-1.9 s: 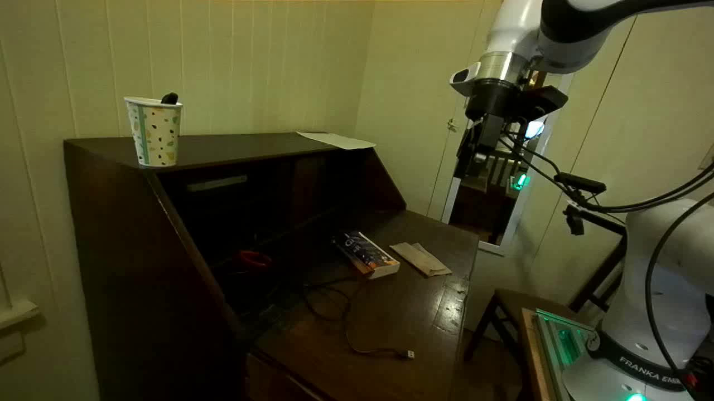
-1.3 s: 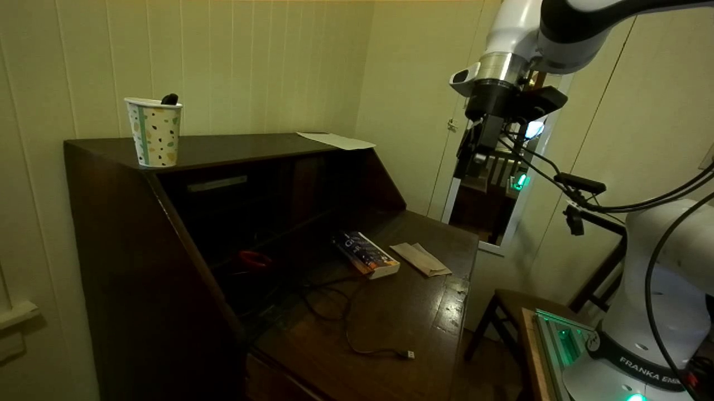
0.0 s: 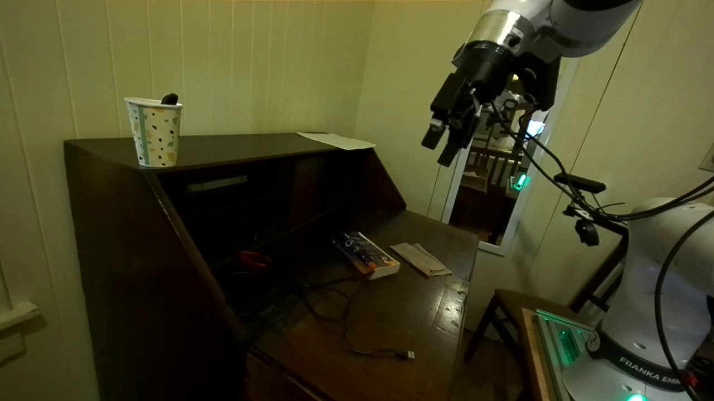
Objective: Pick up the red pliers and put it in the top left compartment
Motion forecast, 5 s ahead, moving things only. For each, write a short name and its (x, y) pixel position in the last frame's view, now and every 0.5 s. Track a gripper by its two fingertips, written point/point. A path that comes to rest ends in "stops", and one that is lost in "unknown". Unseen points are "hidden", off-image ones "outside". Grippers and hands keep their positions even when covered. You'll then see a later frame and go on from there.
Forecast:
gripper: (441, 164)/(426, 148) (430, 165)/(405, 150) (409, 156)/(386, 141) (386, 175)/(372, 177) (356, 206)/(341, 216) (355, 199)/(339, 208) (325, 212)/(309, 226) (293, 233)/(276, 248) (287, 234)/(270, 251) (278, 245)/(258, 262) (272, 246)/(250, 260)

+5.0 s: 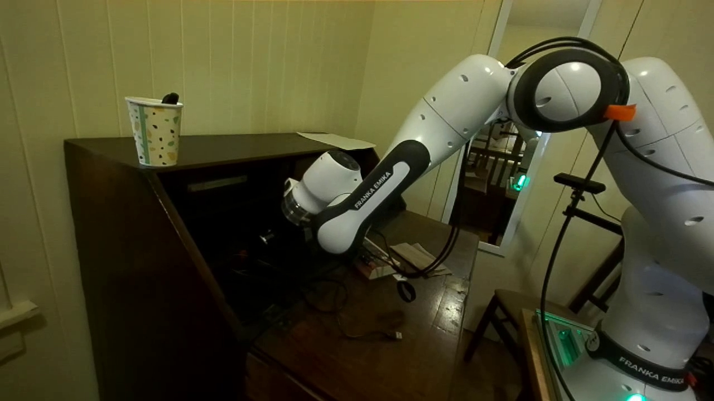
red pliers: (252, 260) (250, 259) (248, 258) (257, 253) (286, 251) (306, 217) (279, 204) (259, 205) (247, 203) (238, 191) (209, 197)
gripper: (272, 246)/(250, 260) (269, 253)/(248, 267) (264, 255)/(251, 263) (271, 250)/(259, 259) (299, 247)/(290, 257) (322, 217)/(313, 225) (298, 205)/(288, 212) (267, 205)/(256, 212) (265, 209)/(253, 216) (254, 190)/(242, 198) (223, 197)/(209, 205)

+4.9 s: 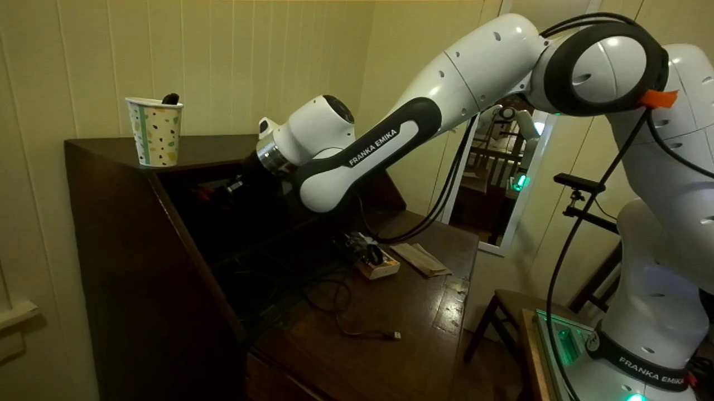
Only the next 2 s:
gripper: (226, 196)/(212, 204) (215, 197)/(201, 205) (221, 189)/(198, 201) (236, 182)/(212, 194) (289, 173)/(275, 183)

